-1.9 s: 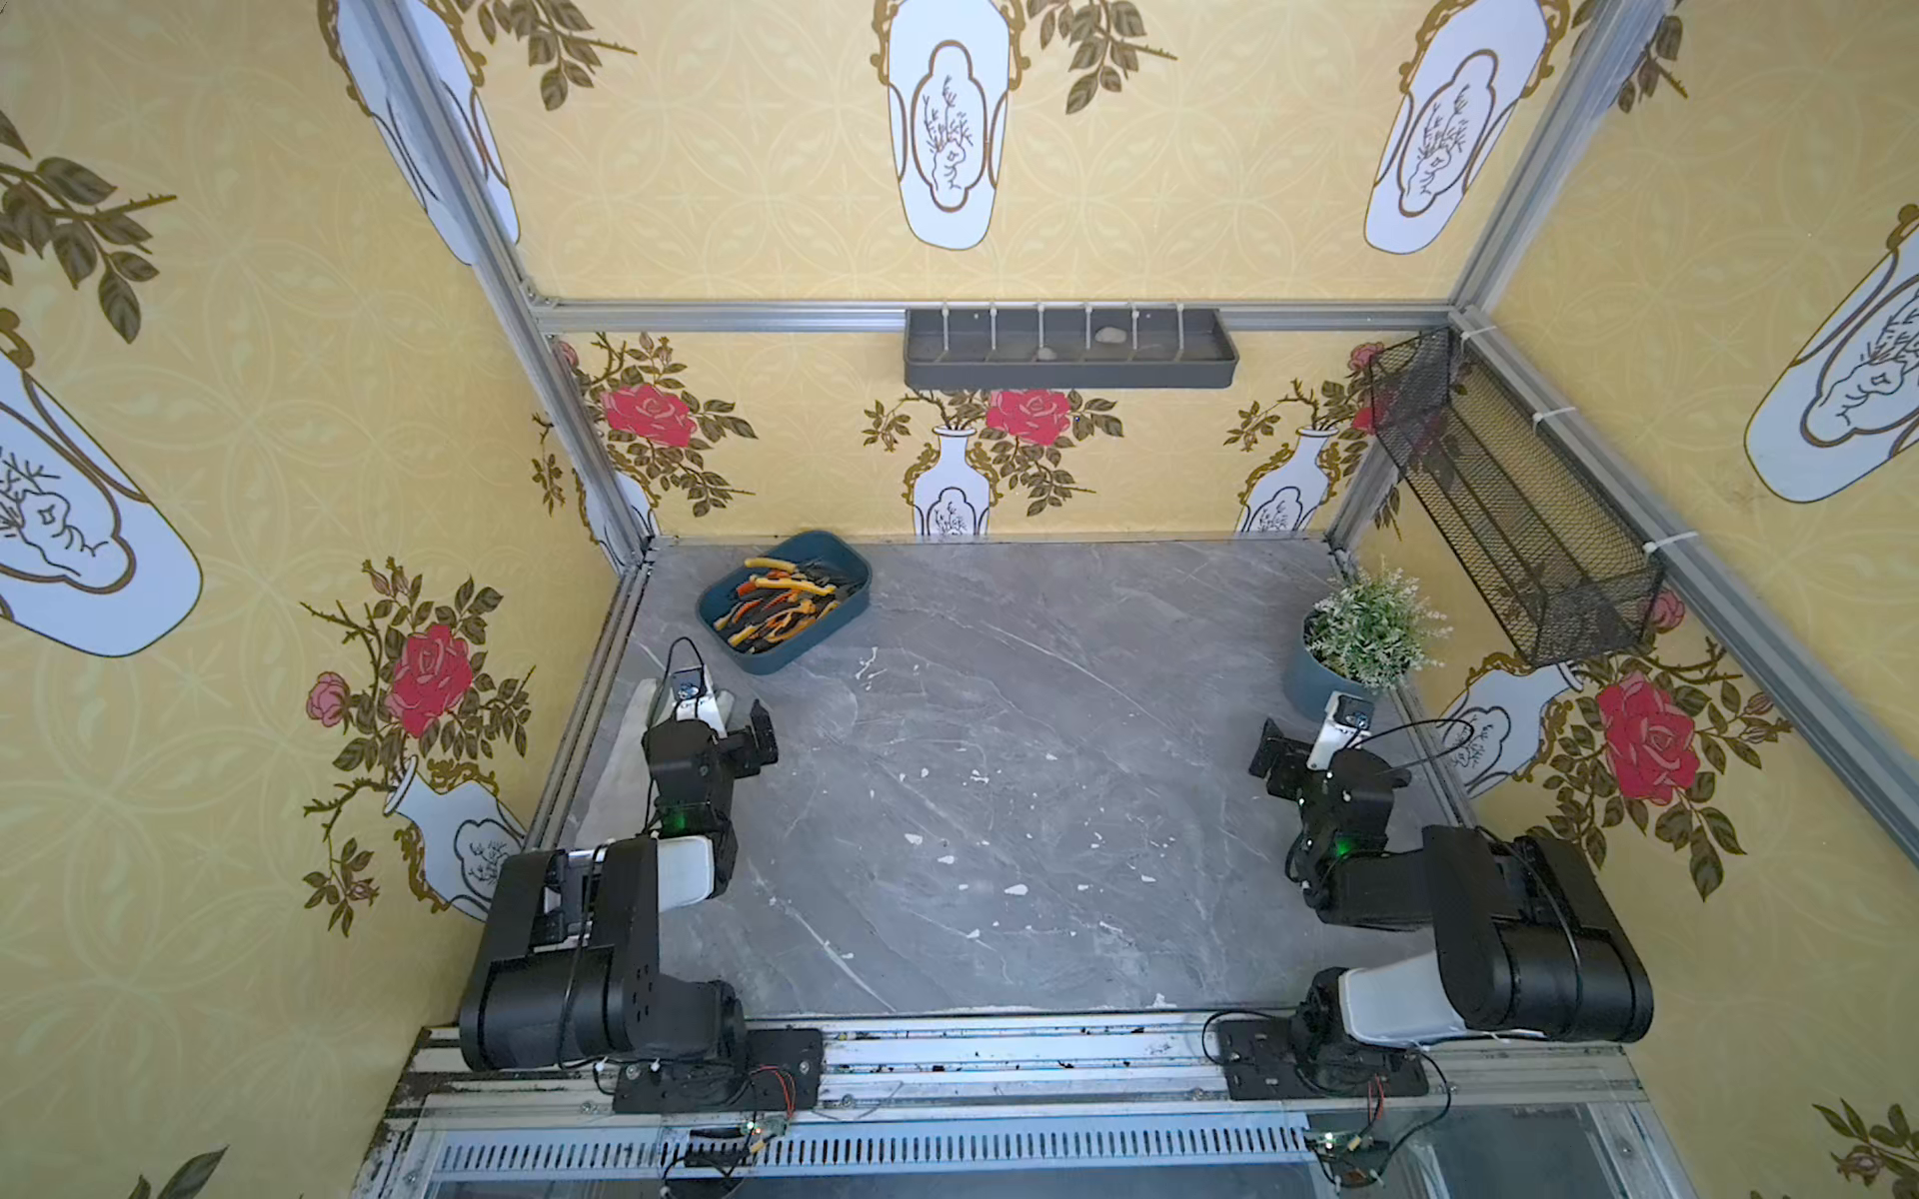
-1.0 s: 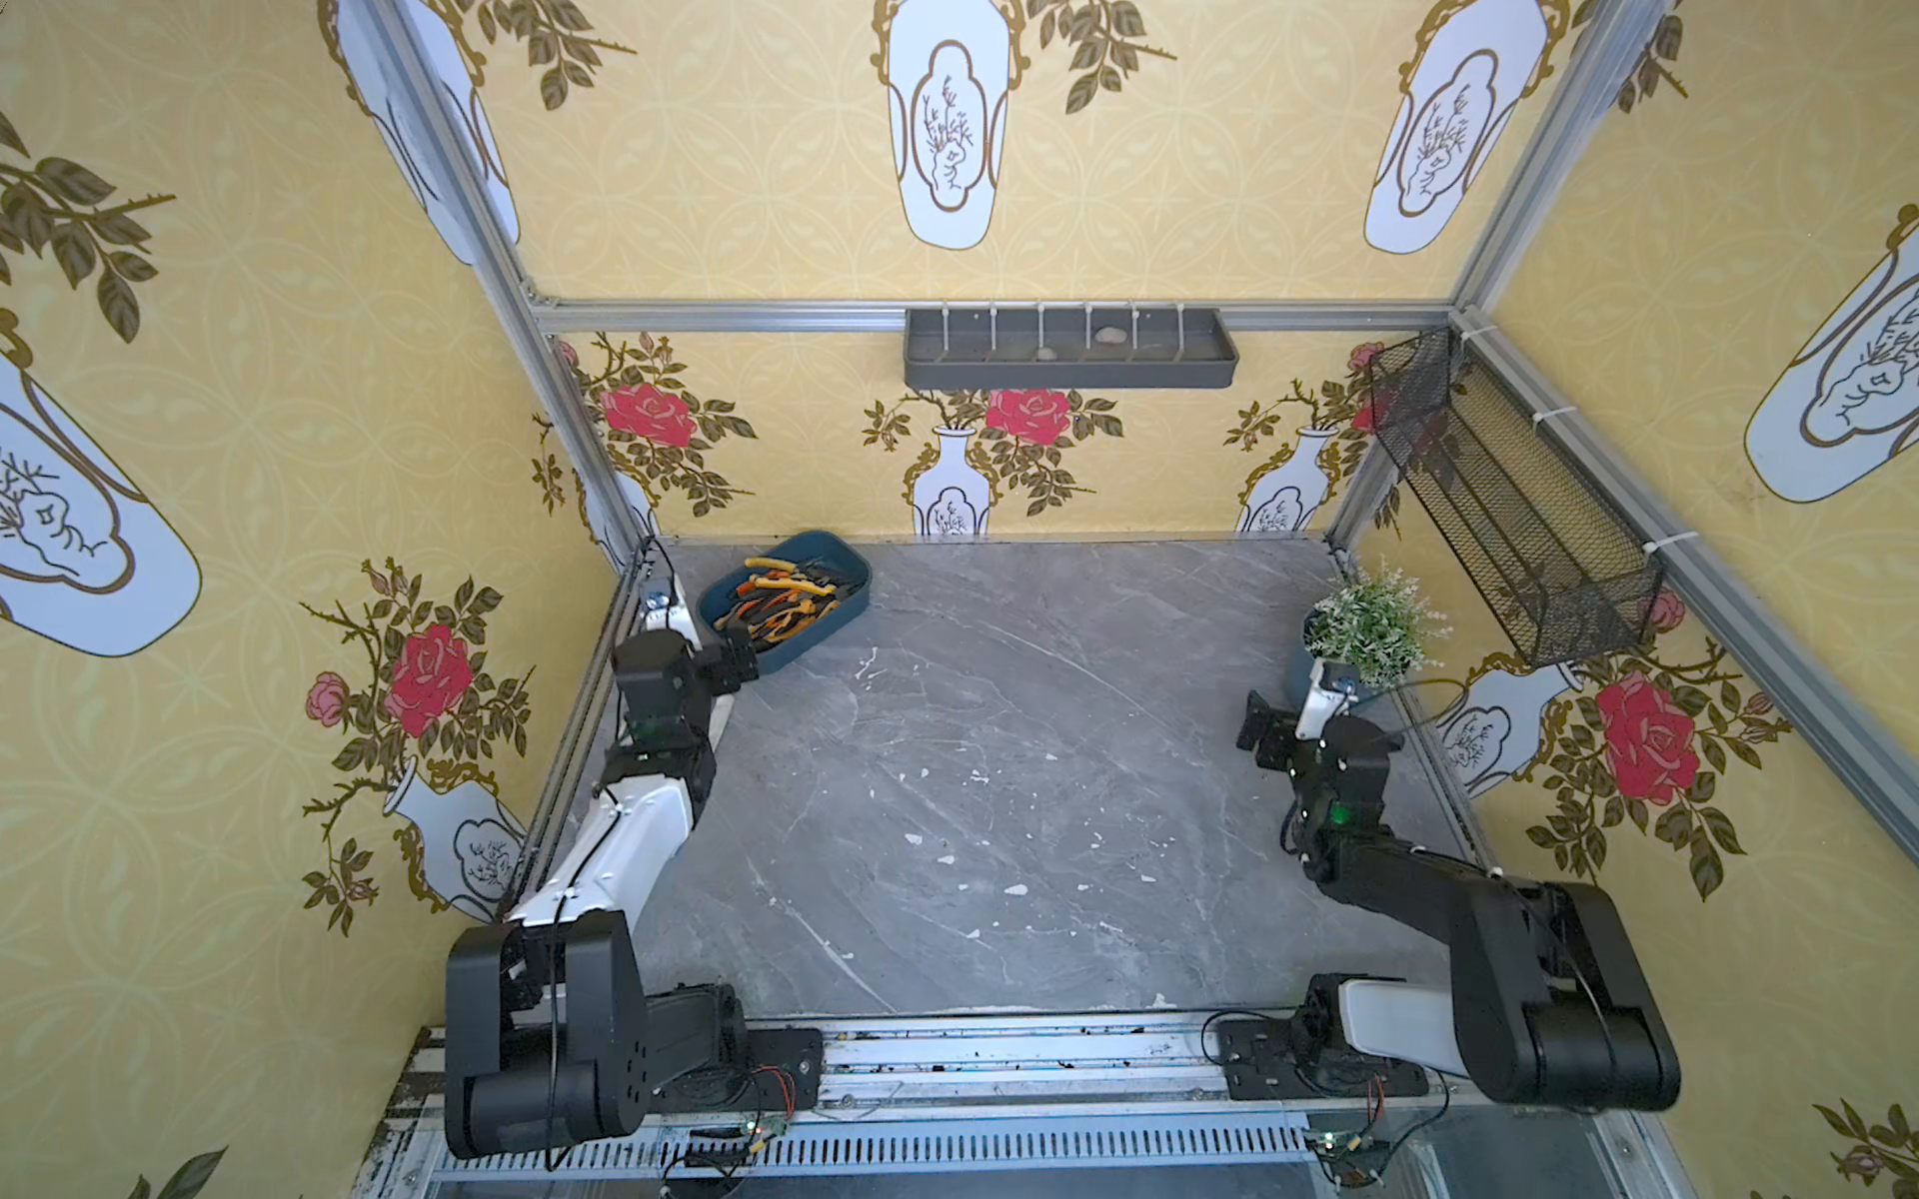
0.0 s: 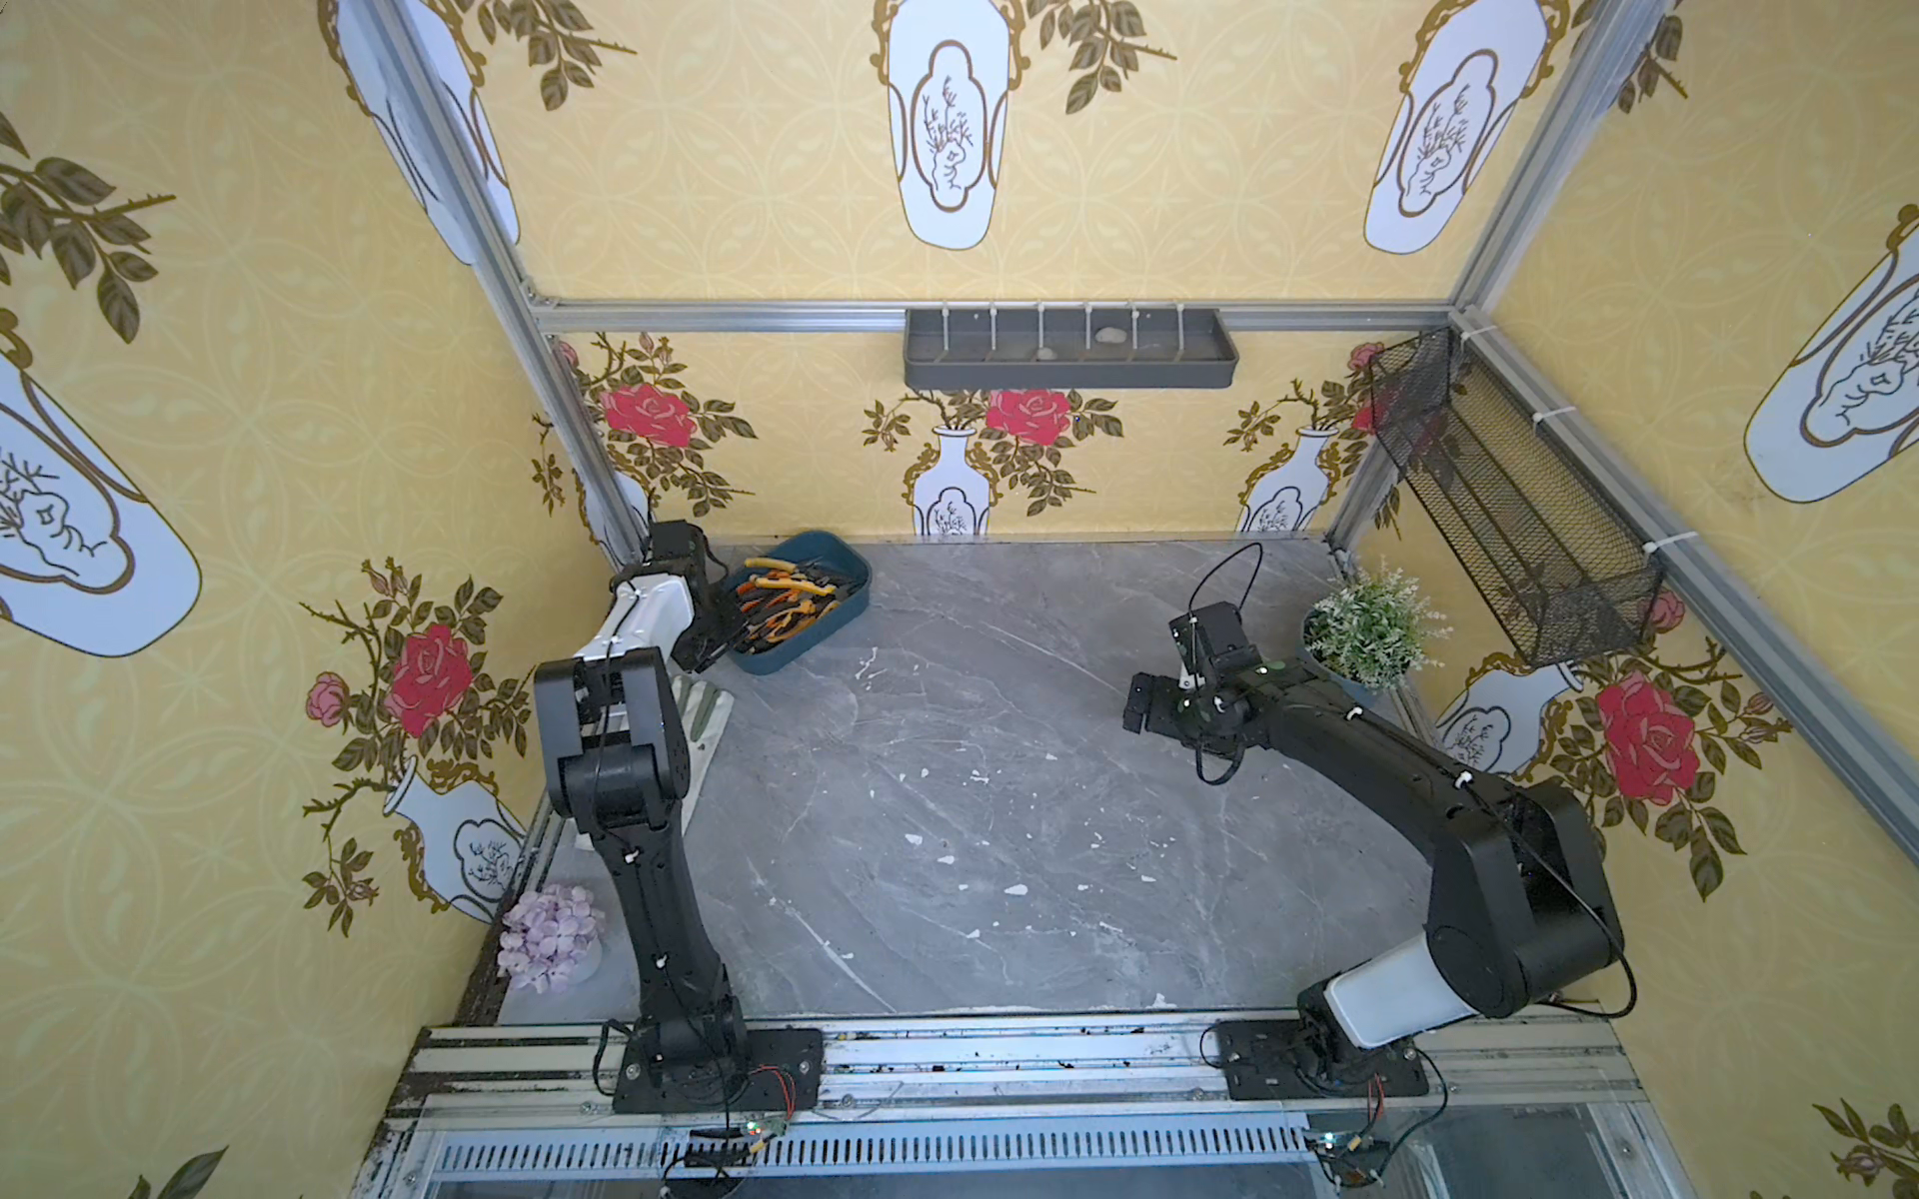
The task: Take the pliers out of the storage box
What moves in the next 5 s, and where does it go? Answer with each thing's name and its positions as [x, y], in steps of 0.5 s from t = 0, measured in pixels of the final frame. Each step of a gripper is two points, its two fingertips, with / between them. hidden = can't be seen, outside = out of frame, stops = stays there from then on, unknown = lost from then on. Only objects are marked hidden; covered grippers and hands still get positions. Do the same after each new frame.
teal storage box: [786, 599] [787, 601] [804, 632] [857, 671] [891, 707] [903, 719] [906, 717] [895, 720] [862, 744] [840, 752] [831, 752]
yellow and black long-nose pliers: [789, 579] [789, 581] [802, 614] [860, 656] [892, 692] [903, 704] [905, 702] [892, 707] [860, 730] [842, 737] [836, 737]
yellow-handled pliers: [789, 599] [790, 601] [811, 632] [869, 671] [903, 710] [915, 722] [919, 720] [907, 719] [874, 742] [854, 749] [846, 749]
robot's left gripper: [712, 656]/[733, 638] [731, 672]/[748, 653] [785, 707]/[804, 689] [864, 761]/[889, 744] [783, 711]/[822, 691] [800, 727]/[825, 722] [829, 745]/[843, 743] [836, 775]/[840, 774] [792, 793]/[800, 791] [758, 794]/[770, 790] [782, 695]/[828, 684]
robot's right gripper: [1128, 711]/[1193, 729] [1117, 717]/[1180, 735] [1124, 716]/[1186, 735] [1137, 723]/[1201, 744] [1142, 742]/[1206, 764] [1131, 752]/[1191, 777] [1126, 769]/[1186, 794] [1119, 769]/[1177, 794] [1072, 782]/[1136, 796] [1046, 786]/[1108, 795] [1013, 786]/[1070, 791]

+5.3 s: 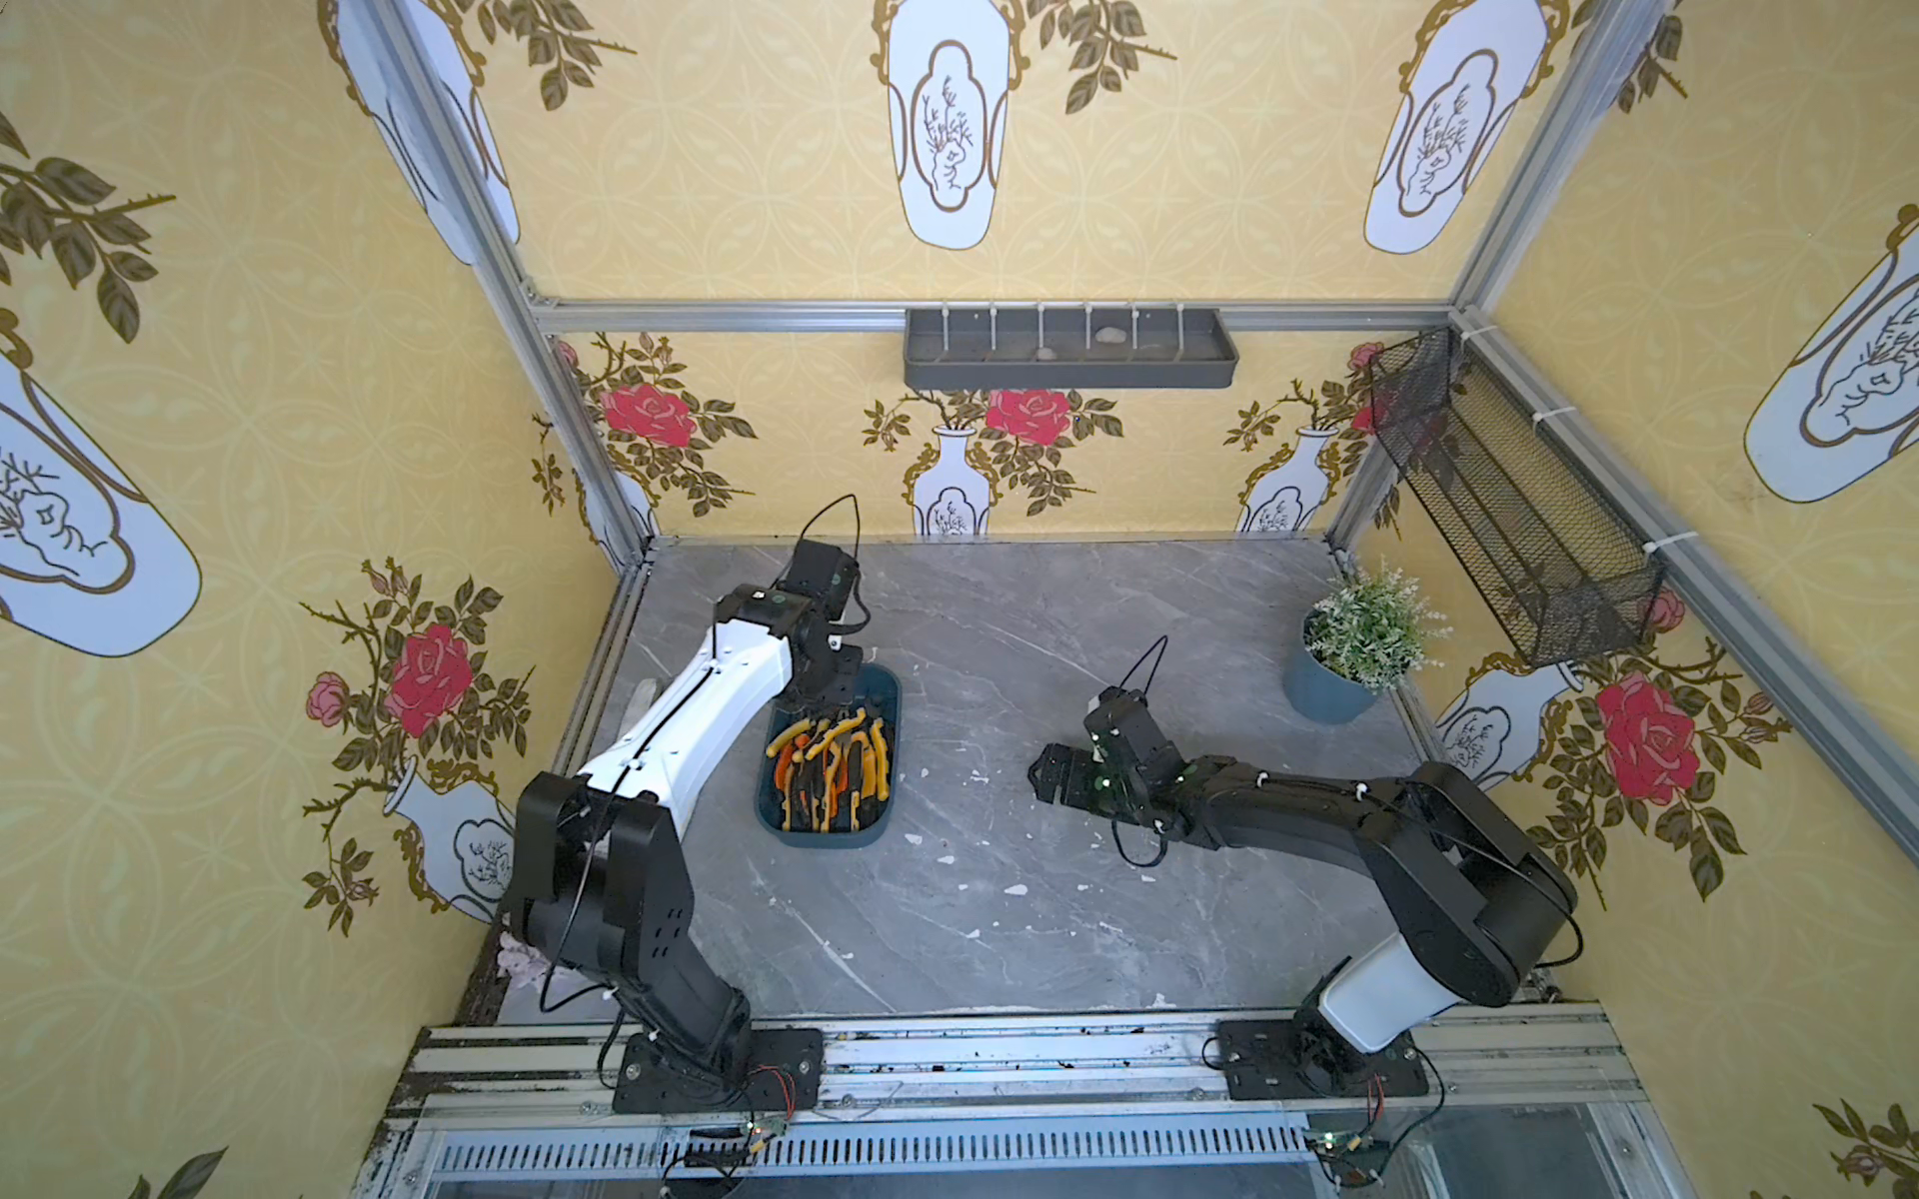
yellow and black long-nose pliers: [836, 737] [836, 737] [838, 743] [840, 746] [840, 745] [842, 747] [844, 748] [880, 740] [974, 740] stops
robot's left gripper: [805, 685]/[841, 690] [819, 724]/[844, 738] [798, 758]/[816, 769] [800, 750]/[817, 761] [811, 748]/[816, 751] [815, 744]/[822, 746] [809, 760]/[817, 762] [861, 780]/[868, 782] [940, 757]/[947, 762] stops
robot's right gripper: [1026, 771]/[1081, 784] [1009, 759]/[1062, 772] [1007, 758]/[1059, 771] [1004, 756]/[1056, 769] [1003, 756]/[1055, 769] [994, 759]/[1049, 769] [992, 774]/[1053, 781] [983, 684]/[1050, 690] [977, 669]/[1046, 683] [974, 681]/[1039, 696] [982, 676]/[1013, 691]

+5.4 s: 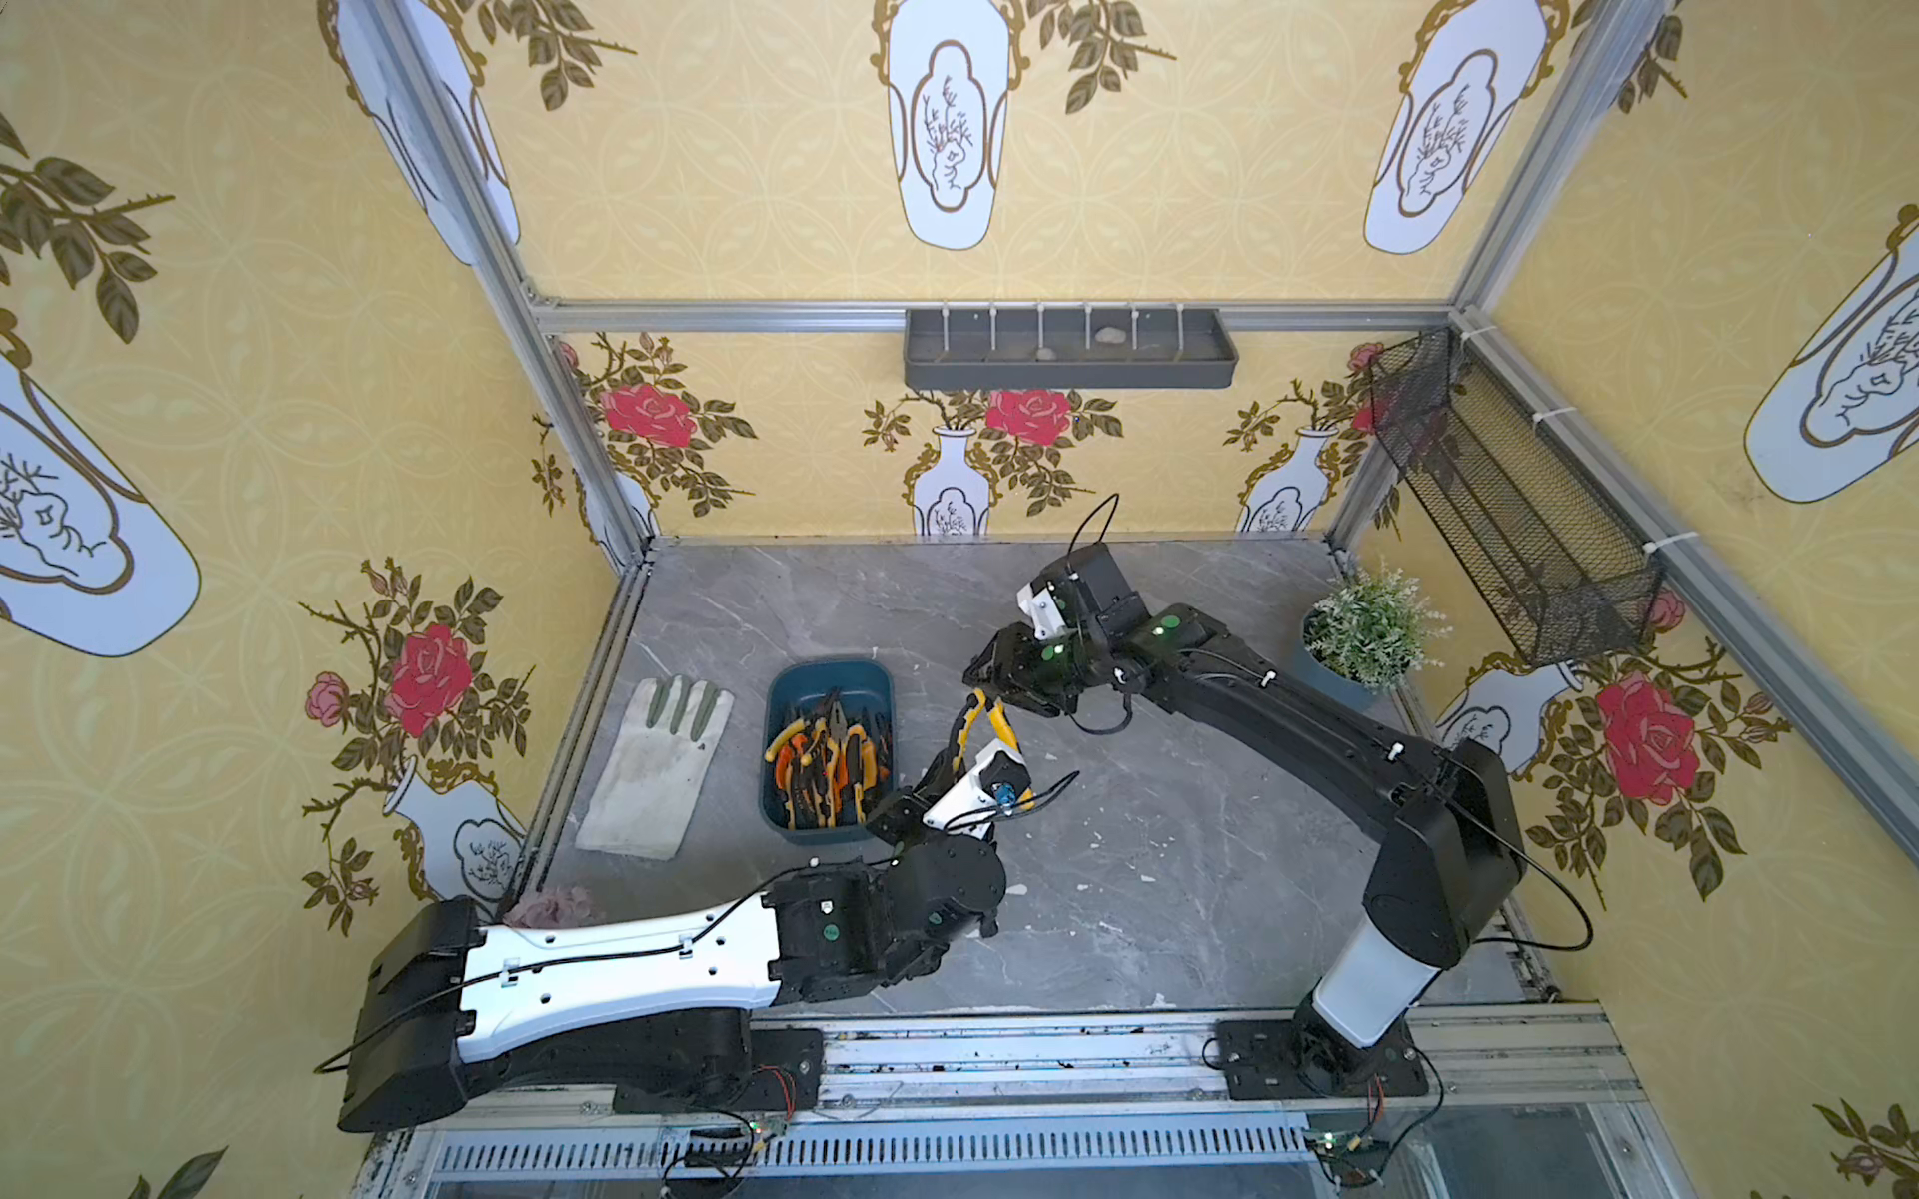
yellow and black long-nose pliers: [983, 722] [977, 719] [977, 718] [1030, 708] [1138, 688] [1174, 679] [1161, 676] stops
robot's left gripper: [950, 754]/[957, 759] [947, 757]/[953, 762] [933, 750]/[963, 770] [889, 728]/[974, 766] [830, 721]/[919, 737] [835, 720]/[917, 730] [839, 721]/[918, 729] [839, 726]/[917, 732] [834, 732]/[912, 736] [812, 714]/[890, 711] [779, 721]/[824, 713]
robot's right gripper: [975, 675]/[1000, 689] [965, 679]/[978, 686] [971, 678]/[981, 683] [1016, 662]/[1028, 665] [1165, 645]/[1179, 647] [1160, 620]/[1173, 620] [1131, 629]/[1142, 629] [1126, 635]/[1138, 635] [1121, 634]/[1143, 633] [1114, 565]/[1146, 564] [1017, 752]/[1048, 743]

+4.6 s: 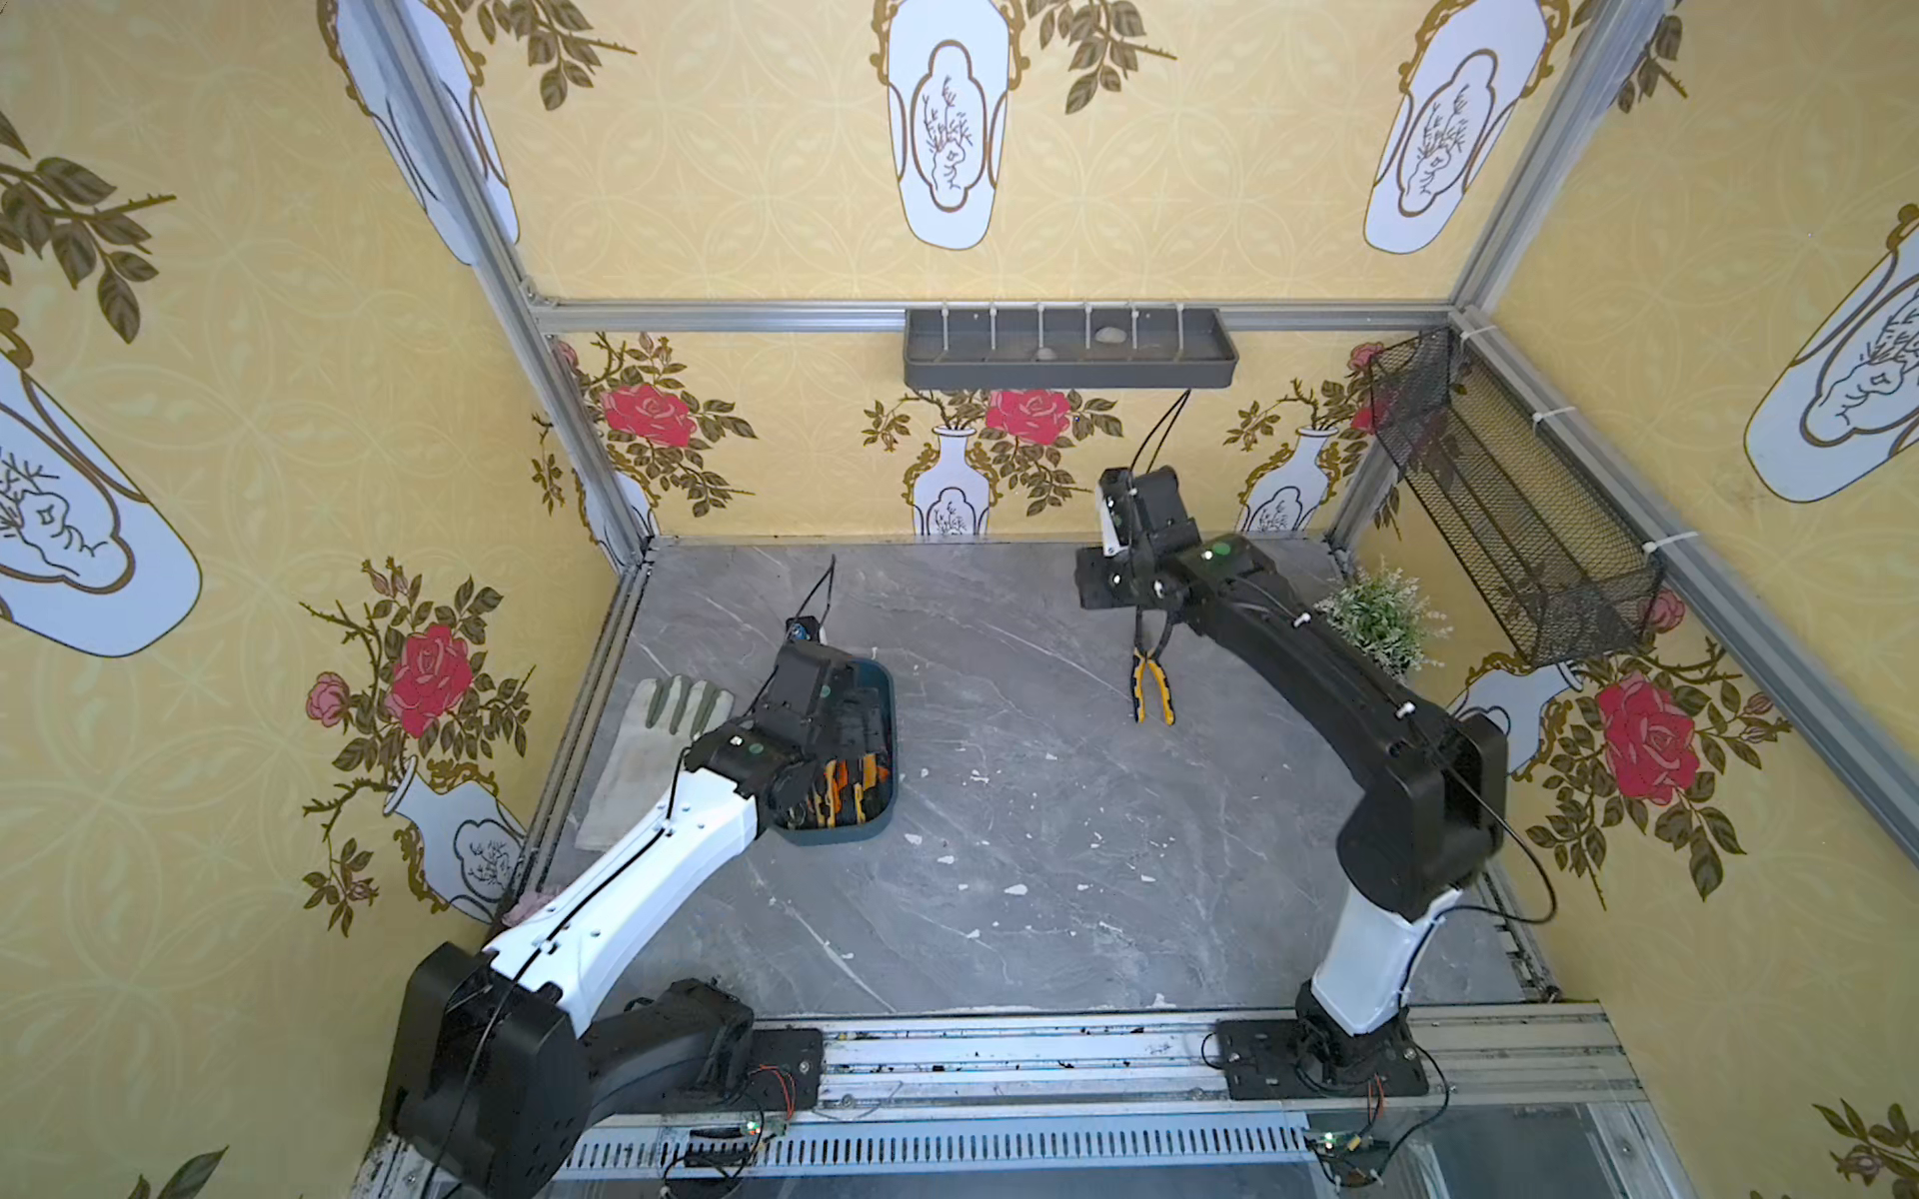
yellow-handled pliers: [834, 746] [834, 746] [834, 746] [834, 746] [834, 746] [834, 746] [834, 746] [836, 739] [840, 728] [853, 713] [886, 709]
robot's left gripper: [798, 714]/[868, 706] [767, 720]/[814, 712] [811, 730]/[846, 720] [818, 750]/[855, 740] [865, 746]/[901, 735] [774, 734]/[820, 732] [772, 753]/[813, 752] [786, 749]/[811, 748] [800, 748]/[809, 748] [794, 734]/[803, 734] [840, 734]/[850, 736]
robot's right gripper: [1089, 579]/[1122, 575] [1004, 767]/[1034, 758] [991, 792]/[1019, 784] [986, 789]/[1015, 781] [985, 790]/[1015, 782] [982, 790]/[1012, 782] [982, 791]/[1012, 783] [982, 792]/[1013, 784] [982, 793]/[1012, 785] [979, 791]/[1011, 783] [981, 683]/[1028, 675]

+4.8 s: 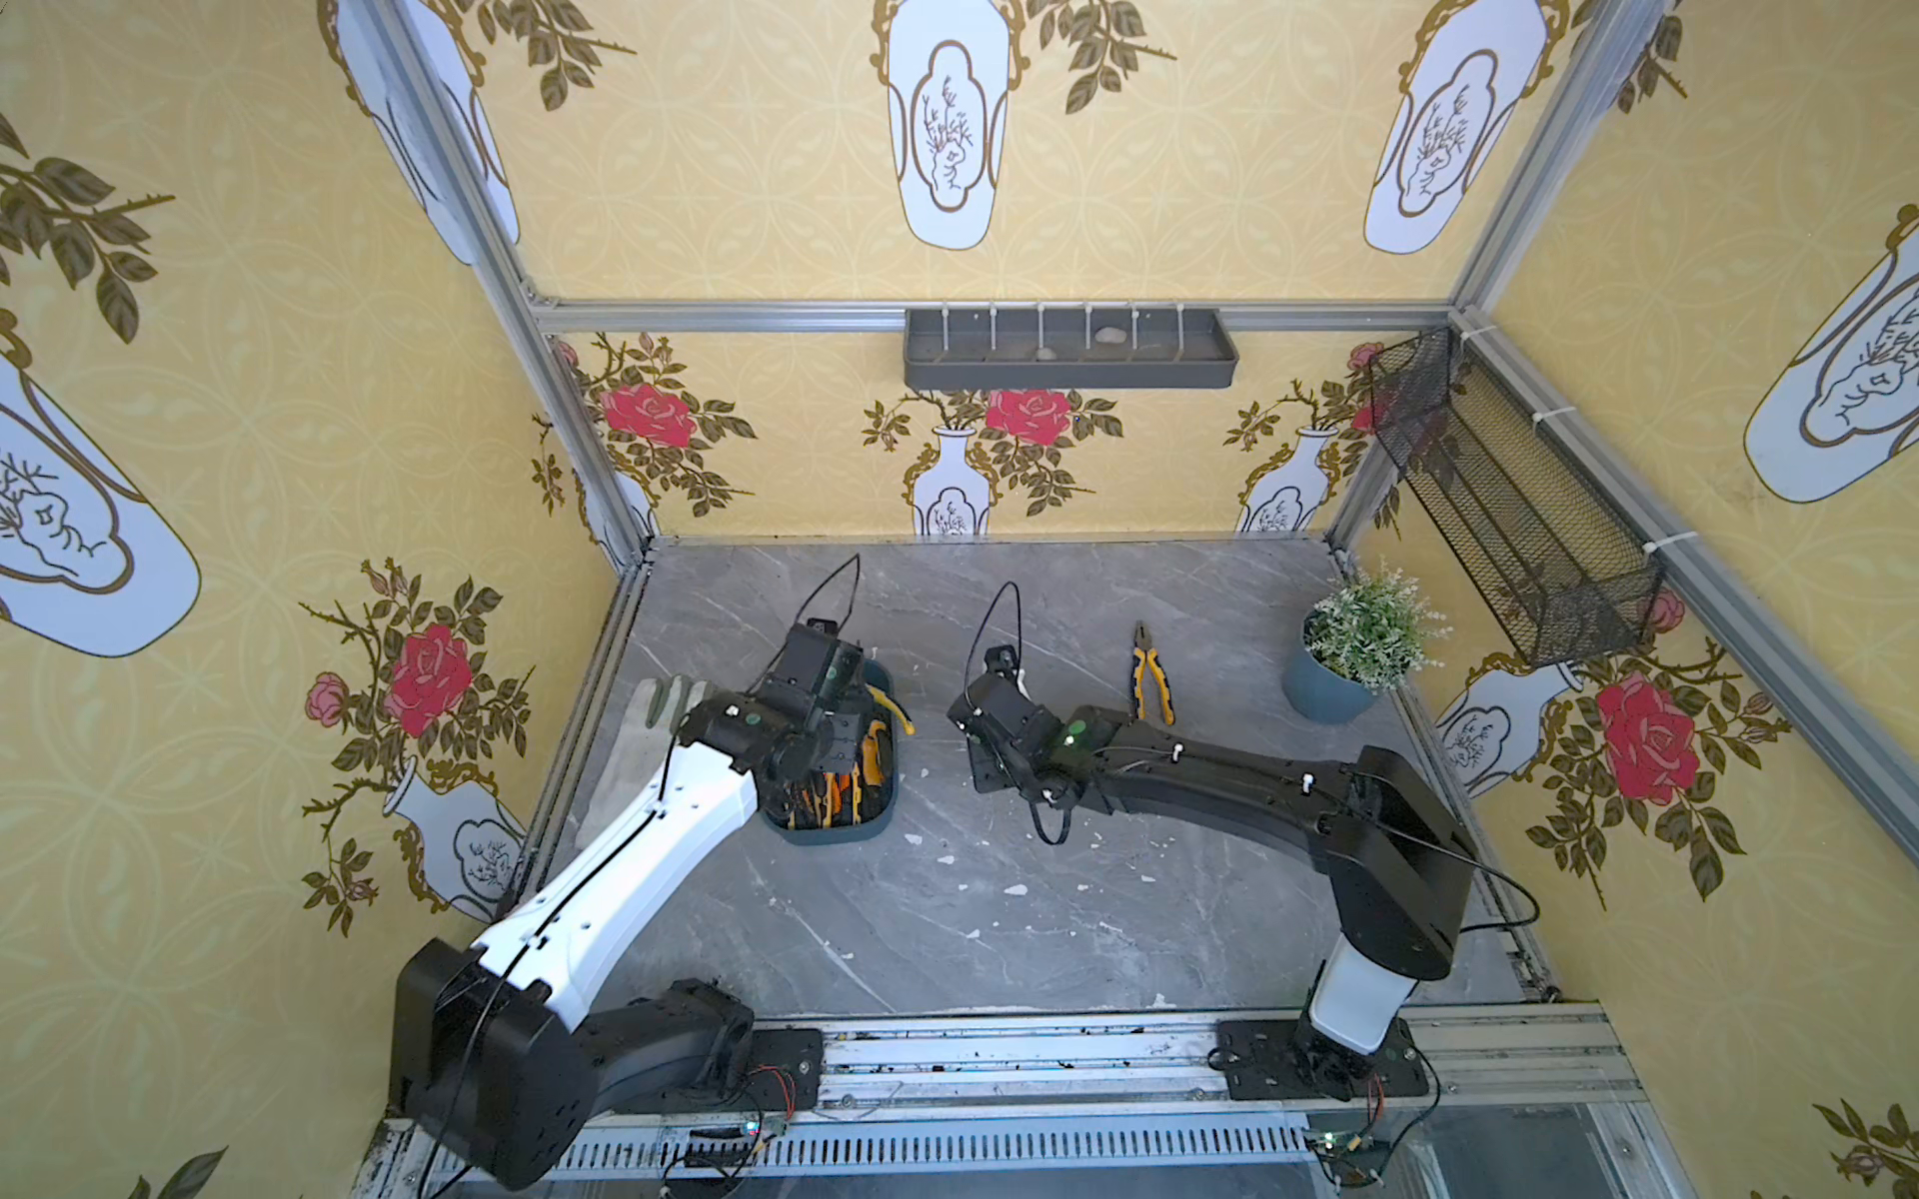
yellow-handled pliers: [860, 704] [924, 716] [939, 704] [943, 706] [939, 712] [926, 707] [918, 707] [912, 710] [929, 728] [1079, 698] [1127, 675]
robot's left gripper: [816, 728]/[825, 730] [867, 736]/[877, 740] [884, 724]/[894, 727] [886, 728]/[896, 732] [887, 729]/[897, 733] [890, 730]/[899, 734] [878, 729]/[887, 733] [866, 734]/[875, 737] [833, 720]/[902, 740] [839, 720]/[924, 745] [845, 728]/[927, 745]
robot's right gripper: [977, 744]/[1015, 736] [980, 632]/[1029, 627] [936, 664]/[986, 664] [932, 671]/[976, 676] [921, 657]/[960, 665] [940, 657]/[959, 660] [931, 659]/[952, 664] [913, 682]/[923, 686] [932, 685]/[944, 688] [1088, 653]/[1100, 656] [1146, 634]/[1158, 635]

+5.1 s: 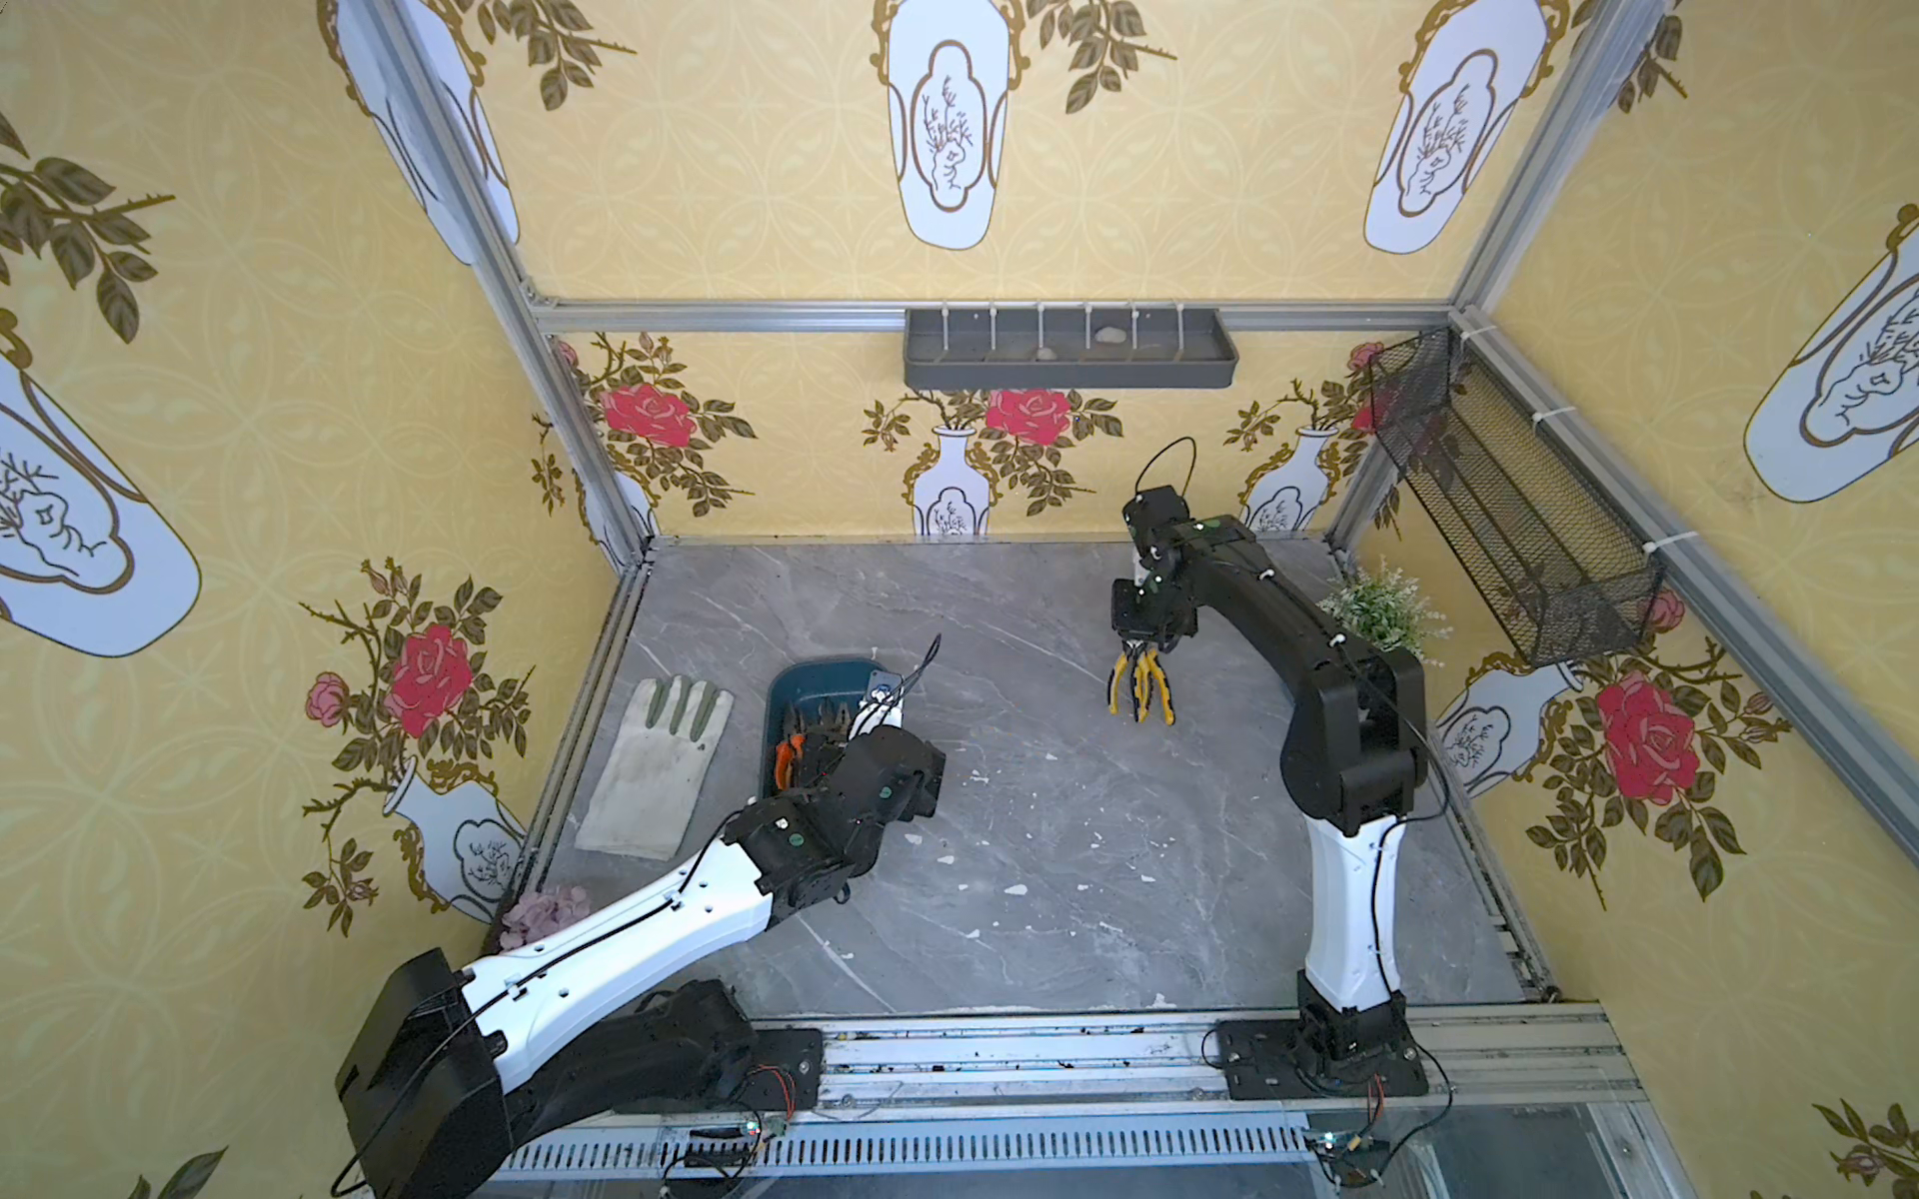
robot's left gripper: [845, 729]/[926, 746] [848, 742]/[928, 759] [842, 750]/[922, 766] [842, 752]/[921, 768] [840, 754]/[920, 770] [840, 756]/[919, 771] [840, 756]/[919, 771] [840, 757]/[919, 772] [839, 757]/[919, 772] [838, 760]/[918, 772] [850, 782]/[927, 774]
robot's right gripper: [1128, 630]/[1139, 631] [1089, 641]/[1099, 642] [1084, 642]/[1094, 643] [1082, 653]/[1097, 654] [1082, 654]/[1099, 655] [1084, 652]/[1099, 653] [1083, 650]/[1098, 651] [1085, 645]/[1096, 646] [1082, 646]/[1096, 647] [1088, 611]/[1118, 612] [1041, 700]/[1114, 682]

